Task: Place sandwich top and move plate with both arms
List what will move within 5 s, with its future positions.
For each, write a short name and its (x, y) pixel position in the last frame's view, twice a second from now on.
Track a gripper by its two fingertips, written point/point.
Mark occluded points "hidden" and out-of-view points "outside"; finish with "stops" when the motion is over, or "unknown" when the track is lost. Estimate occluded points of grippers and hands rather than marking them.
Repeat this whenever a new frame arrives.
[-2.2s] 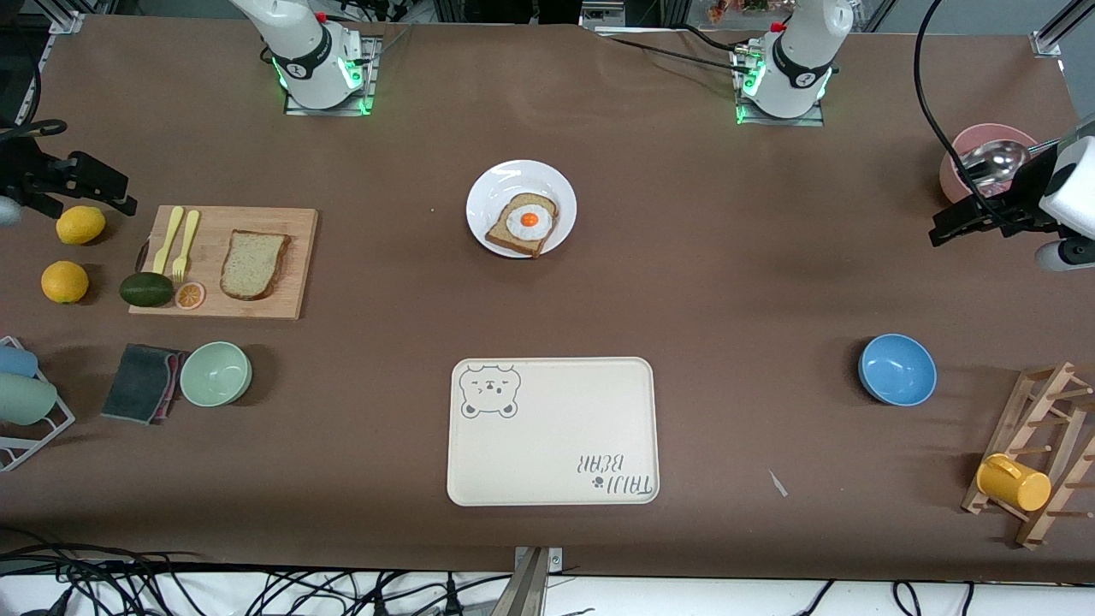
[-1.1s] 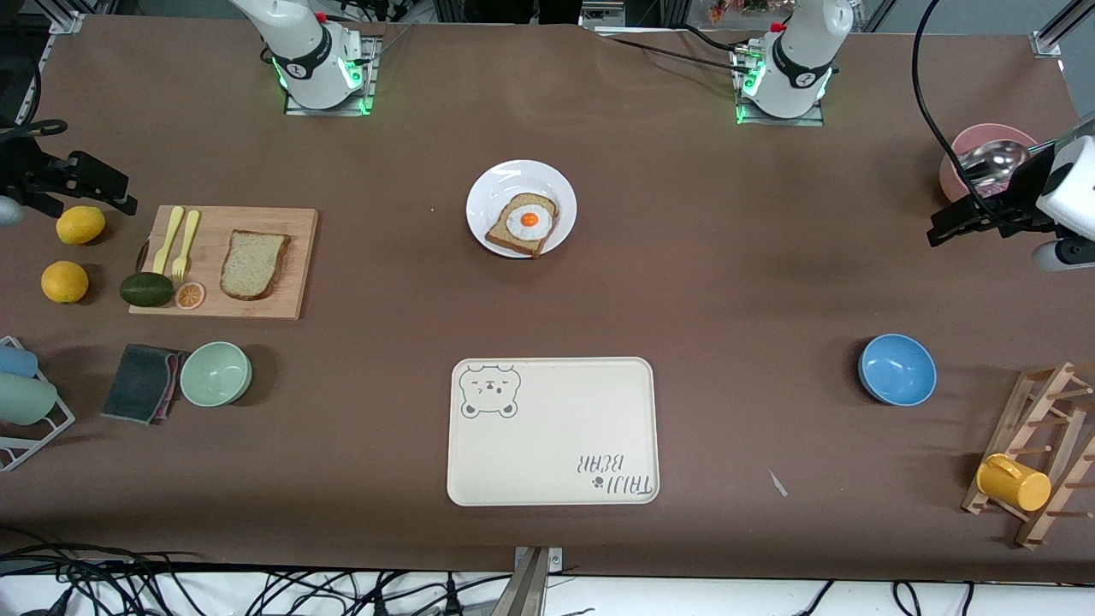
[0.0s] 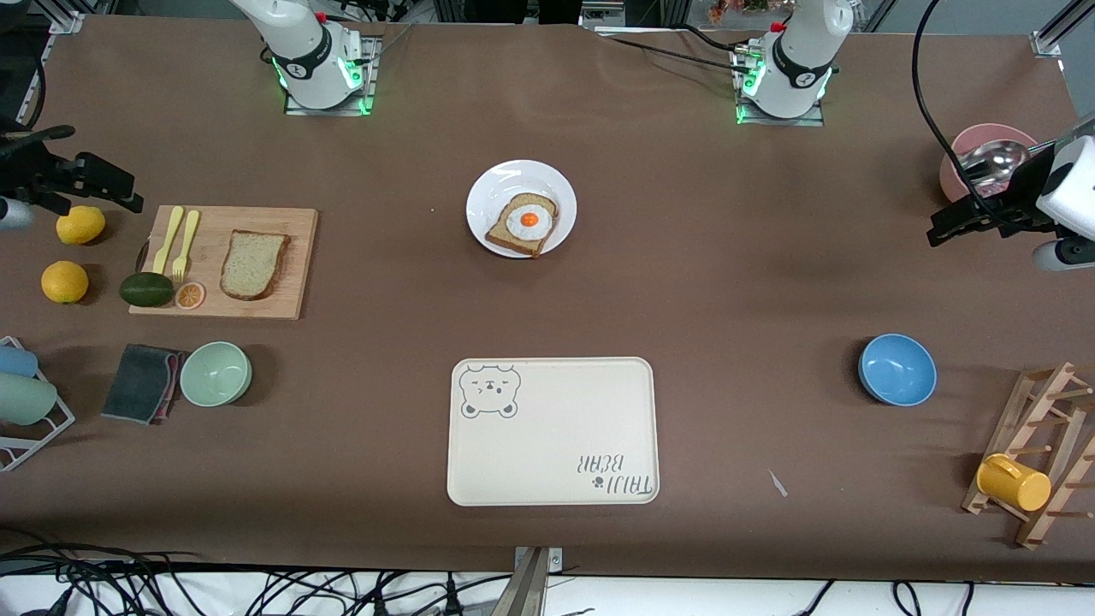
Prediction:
robot's left gripper: (932, 239)/(997, 231) (932, 240)/(997, 232) (934, 239)/(999, 234) (932, 239)/(997, 235) (900, 239)/(966, 236) stops
robot's right gripper: (70, 208)/(137, 206) (99, 244)/(162, 248) (173, 274)/(229, 291) (221, 284)/(259, 301) (252, 289)/(276, 302) (250, 283)/(271, 295) (261, 285)/(264, 286) (257, 284)/(260, 286) (291, 270)/(293, 272) (402, 242)/(404, 243) (490, 216)/(491, 218)

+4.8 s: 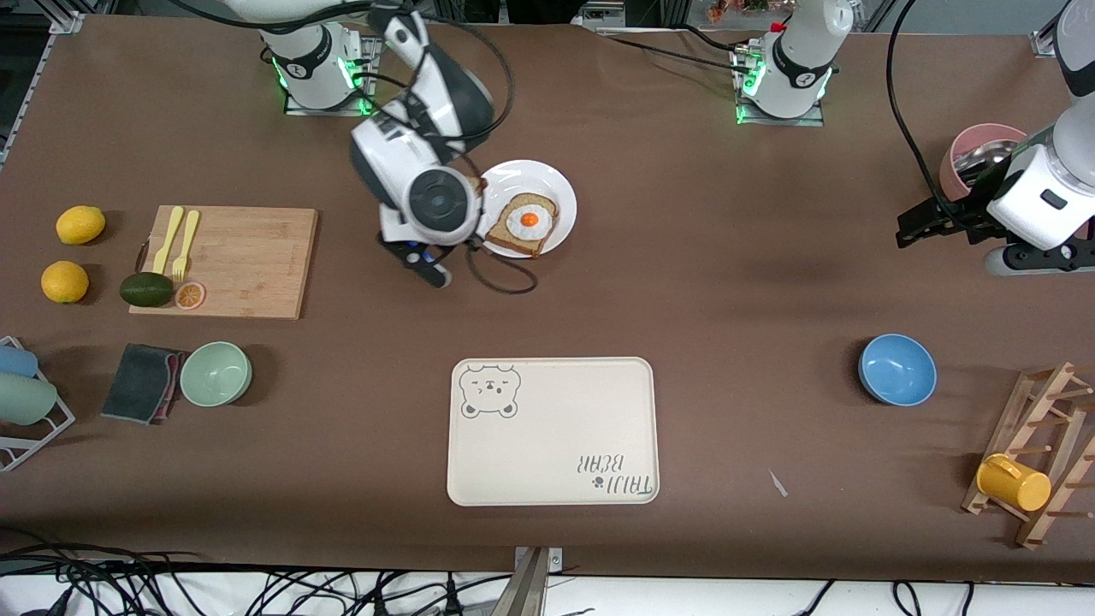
robot's left gripper: (900, 240)/(966, 237) (900, 240)/(965, 238) (900, 241)/(965, 238) (900, 241)/(965, 238) (900, 241)/(965, 238) (899, 241)/(964, 238) (898, 241)/(963, 238) (893, 243)/(958, 241) (882, 243)/(944, 241) (874, 245)/(934, 244) (861, 248)/(921, 248)
robot's right gripper: (450, 225)/(451, 226) (510, 216)/(512, 217) (519, 225)/(521, 226) (517, 221)/(538, 237) (473, 227)/(512, 259) (356, 249)/(408, 273) (252, 278)/(311, 288) (188, 290)/(248, 289) (158, 292)/(216, 284) (106, 257)/(169, 243) (41, 237)/(110, 227)

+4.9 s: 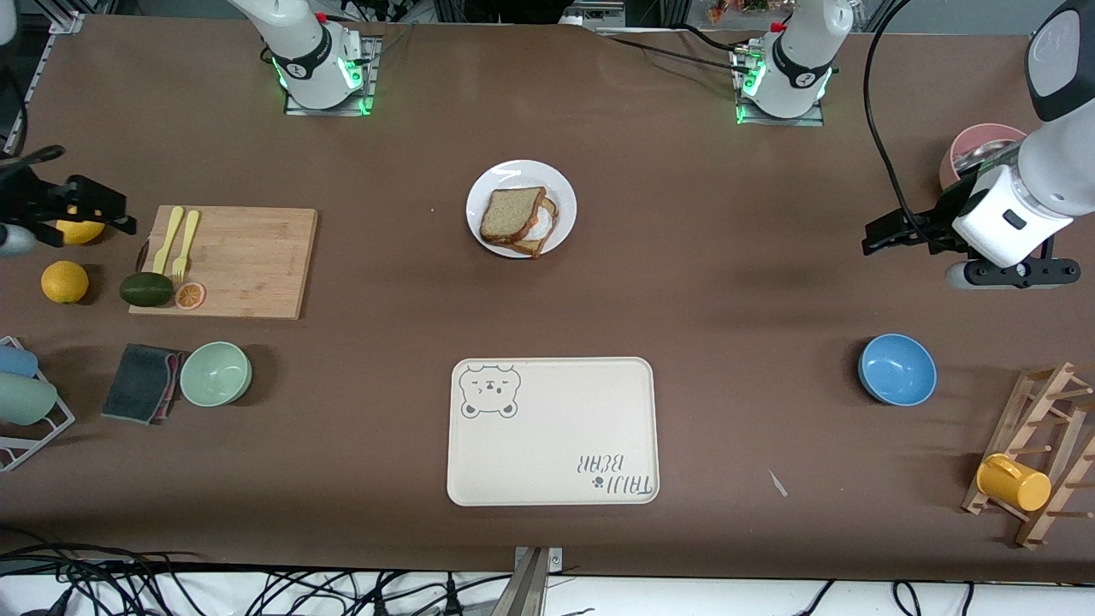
robot's left gripper: (865, 247)/(925, 248) (845, 248)/(901, 250) (818, 252)/(868, 254) (780, 262)/(821, 268) (758, 275)/(790, 282) (773, 297)/(792, 303) (730, 294)/(745, 300) (686, 267)/(702, 280) (647, 249)/(662, 264) (616, 237)/(633, 253) (580, 233)/(602, 249)
robot's right gripper: (60, 239)/(127, 228) (29, 206)/(99, 206) (48, 199)/(116, 199) (47, 196)/(116, 196) (50, 198)/(119, 197) stops

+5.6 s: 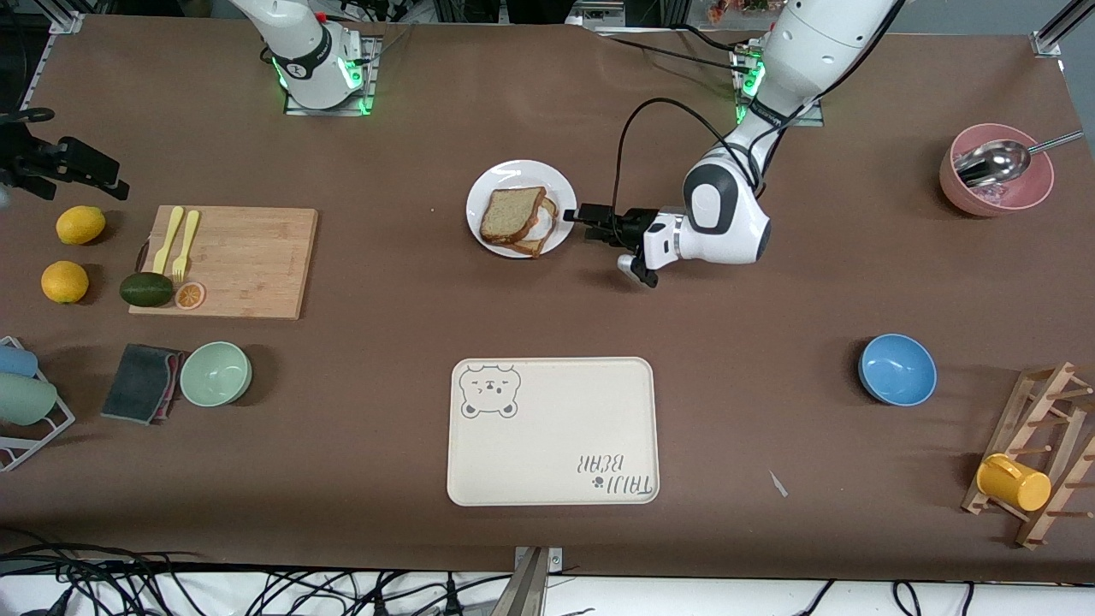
plain bread slice: (512, 214) (512, 214) (512, 214) (512, 214) (512, 214) (511, 214) (509, 214) (506, 216) (508, 223) (514, 246) (526, 280)
white plate: (522, 209) (522, 209) (522, 209) (522, 209) (522, 209) (522, 209) (519, 209) (517, 209) (518, 217) (524, 240) (536, 273)
toast with fried egg: (524, 224) (524, 224) (524, 224) (524, 224) (524, 224) (523, 224) (521, 224) (519, 225) (521, 232) (528, 255) (540, 289)
robot's left gripper: (564, 215)/(584, 232) (561, 212)/(581, 228) (555, 205)/(574, 221) (553, 202)/(569, 215) (549, 203)/(561, 213) (550, 205)/(559, 213) (552, 207)/(558, 212) (555, 210)/(556, 211) (557, 216)/(558, 217) (562, 236)/(563, 237) (576, 268)/(577, 269)

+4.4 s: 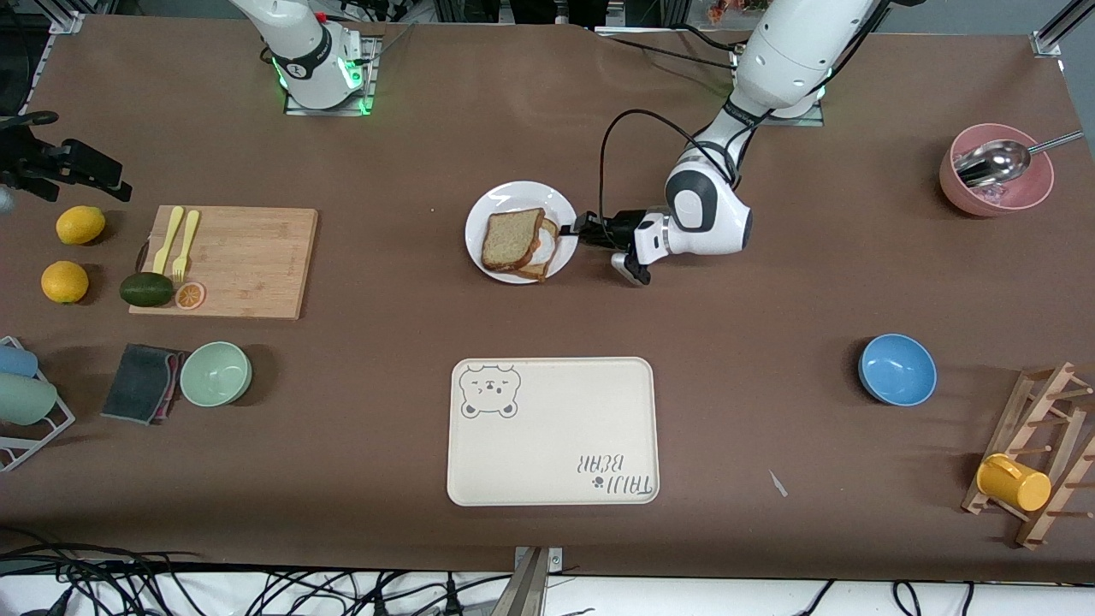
plain bread slice: (512, 240) (524, 273) (536, 307) (548, 353) (561, 393) (570, 421) (577, 445) (582, 456) stops
white plate: (522, 233) (533, 266) (545, 300) (556, 343) (569, 379) (578, 404) (586, 426) (589, 437) stops
toast with fried egg: (525, 248) (538, 282) (550, 315) (563, 358) (576, 394) (586, 420) (594, 442) (599, 451) stops
robot's left gripper: (561, 231)/(562, 232) (573, 261)/(574, 262) (586, 293)/(588, 294) (598, 332)/(599, 332) (609, 362)/(610, 362) (622, 396)/(622, 396) (624, 407)/(625, 407) (627, 416)/(628, 416) (622, 417)/(632, 415) (625, 418)/(639, 417) (627, 416)/(642, 416)

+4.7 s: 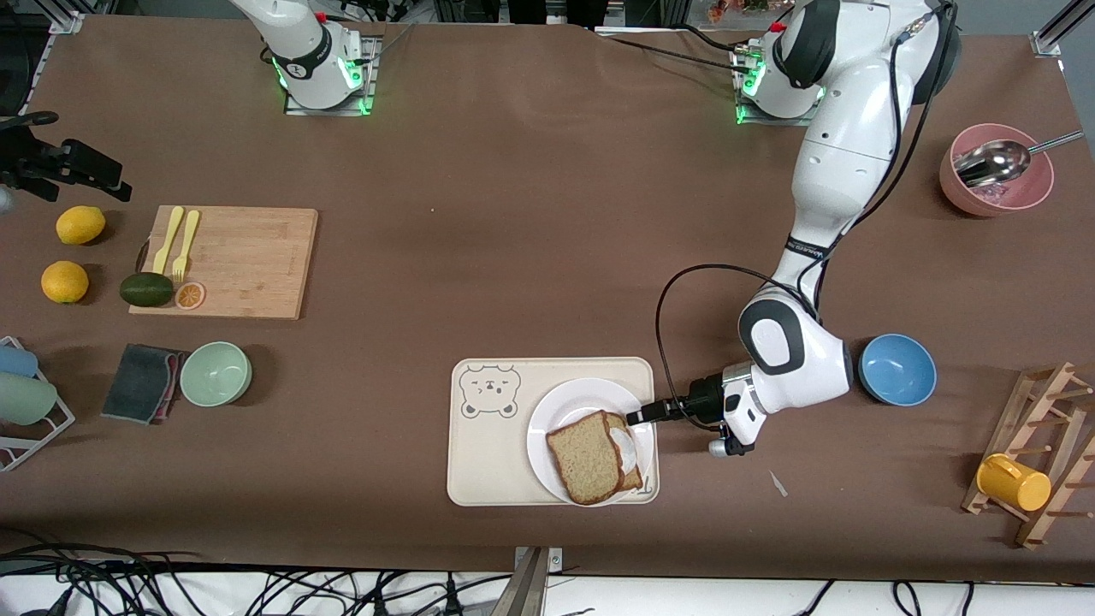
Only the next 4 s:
robot's left gripper: (627, 419)/(640, 418) (631, 417)/(649, 417) (644, 411)/(666, 413) (669, 396)/(700, 403) (709, 369)/(743, 378) (771, 345)/(815, 354) (865, 320)/(918, 325) (942, 276)/(1006, 278) (974, 219)/(1045, 221)

